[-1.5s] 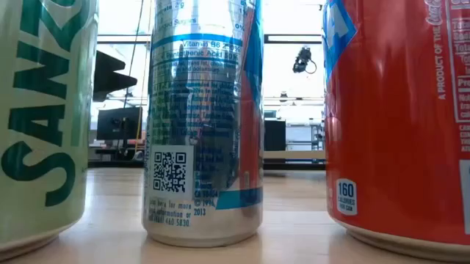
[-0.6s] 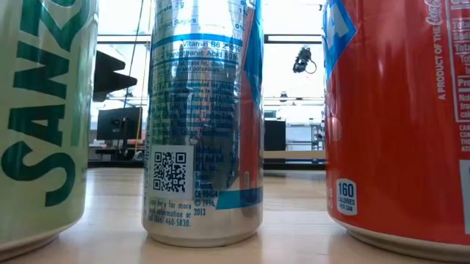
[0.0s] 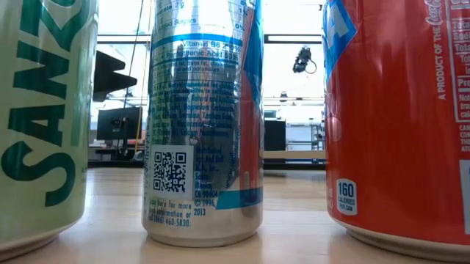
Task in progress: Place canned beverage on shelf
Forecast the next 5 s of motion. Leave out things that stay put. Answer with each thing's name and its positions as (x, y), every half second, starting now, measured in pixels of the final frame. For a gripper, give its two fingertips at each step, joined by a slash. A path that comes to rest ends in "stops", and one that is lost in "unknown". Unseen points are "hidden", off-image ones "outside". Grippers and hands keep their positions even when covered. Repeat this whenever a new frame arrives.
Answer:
robot's left gripper: (137, 80)/(124, 64) (137, 80)/(124, 64) (137, 80)/(124, 64) (137, 80)/(124, 64) (137, 80)/(124, 64) (137, 80)/(124, 61) (139, 75)/(130, 49) (141, 71)/(135, 48) (140, 62)/(129, 34) (135, 48)/(118, 18) (128, 31)/outside
robot's right gripper: (366, 43)/(370, 58) (366, 43)/(370, 58) (366, 43)/(370, 58) (366, 43)/(370, 58) (366, 43)/(370, 58) (366, 43)/(370, 58) (366, 43)/(370, 58) (366, 43)/(370, 58) (368, 26)/(371, 47) (370, 14)/(370, 38) (366, 8)/(360, 37)

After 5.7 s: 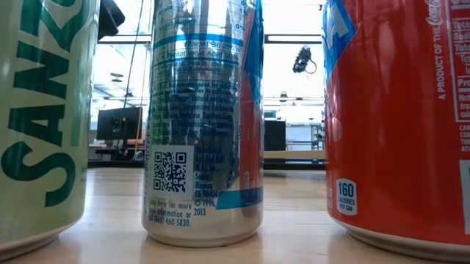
robot's left gripper: (112, 33)/outside (50, 7)/outside outside outside outside outside outside outside outside outside outside
robot's right gripper: (323, 13)/(325, 36) outside outside outside outside outside outside outside outside outside outside

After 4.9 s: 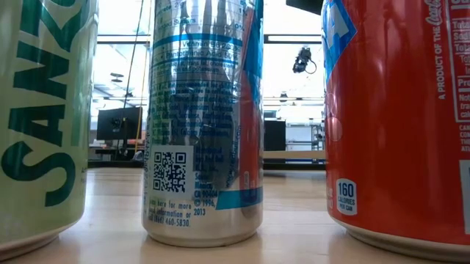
robot's left gripper: outside outside outside outside (122, 63)/(70, 71) (205, 58)/(175, 75) (242, 87)/(226, 95) (251, 112)/(237, 116) (251, 116)/(238, 119) (253, 110)/(241, 118) (245, 110)/(232, 121)
robot's right gripper: outside outside outside outside outside/(288, 4) (295, 11)/(302, 33) (305, 22)/(312, 39) (302, 38)/(308, 49) (294, 49)/(297, 59) (292, 59)/(296, 67) (292, 59)/(296, 67)

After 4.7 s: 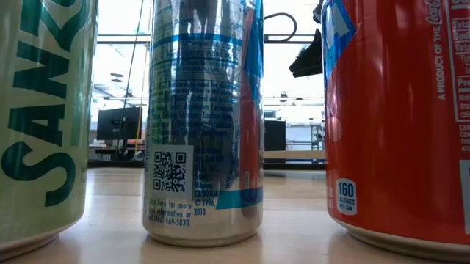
robot's left gripper: (248, 111)/(236, 120) (244, 110)/(232, 121) (255, 104)/(245, 117) (255, 103)/(244, 116) (254, 102)/(245, 116) (257, 99)/(250, 113) (251, 82)/(245, 93) (230, 67)/(221, 60) (167, 28)/outside outside outside
robot's right gripper: (292, 59)/(296, 67) (291, 59)/(296, 67) (291, 58)/(295, 66) (291, 56)/(294, 64) (291, 56)/(294, 64) (291, 57)/(295, 64) (301, 48)/(304, 56) (302, 44)/(305, 54) (300, 32)/(301, 43) (298, 25)/(298, 35) (297, 19)/(296, 31)

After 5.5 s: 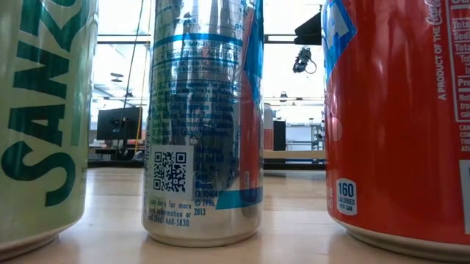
robot's left gripper: outside outside outside (109, 81)/(66, 83) (207, 91)/(192, 96) (239, 97)/(227, 98) (236, 106)/(228, 107) (234, 111)/(230, 111) (232, 111)/(231, 110) (231, 118)/(231, 118) (231, 118)/(231, 119)
robot's right gripper: (297, 20)/(296, 31) (297, 20)/(296, 31) (297, 19)/(296, 31) (305, 35)/(302, 45) (323, 52)/(319, 61) (337, 49)/(330, 60) (322, 45)/(320, 52) (315, 44)/(316, 52) (316, 42)/(316, 51) stops

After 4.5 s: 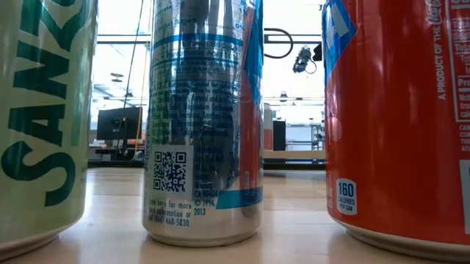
robot's left gripper: (231, 118)/(231, 118) (231, 118)/(231, 119) (232, 118)/(230, 120) (231, 112)/(227, 120) (231, 93)/(229, 101) (253, 85)/(259, 87) (258, 94)/(261, 100) (258, 102)/(261, 112) (257, 100)/(260, 111) (259, 84)/(264, 93) (250, 65)/(250, 59)

